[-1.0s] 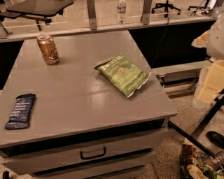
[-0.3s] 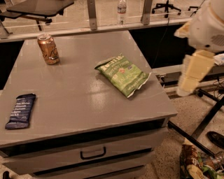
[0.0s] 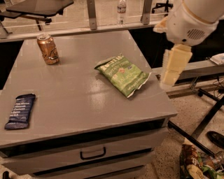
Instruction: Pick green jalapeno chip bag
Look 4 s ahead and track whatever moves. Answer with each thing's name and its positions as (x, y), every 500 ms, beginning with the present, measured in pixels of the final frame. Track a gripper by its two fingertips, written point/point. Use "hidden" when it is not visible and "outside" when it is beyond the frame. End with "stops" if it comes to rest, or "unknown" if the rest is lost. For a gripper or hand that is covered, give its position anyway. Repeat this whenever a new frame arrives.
robot gripper: (165, 87)/(154, 29) (165, 98)/(148, 33) (156, 101)/(140, 40) (143, 99)/(129, 49) (129, 98)/(119, 57) (124, 93)/(118, 64) (121, 87)/(118, 68) (121, 83)/(118, 70) (124, 81)/(121, 70)

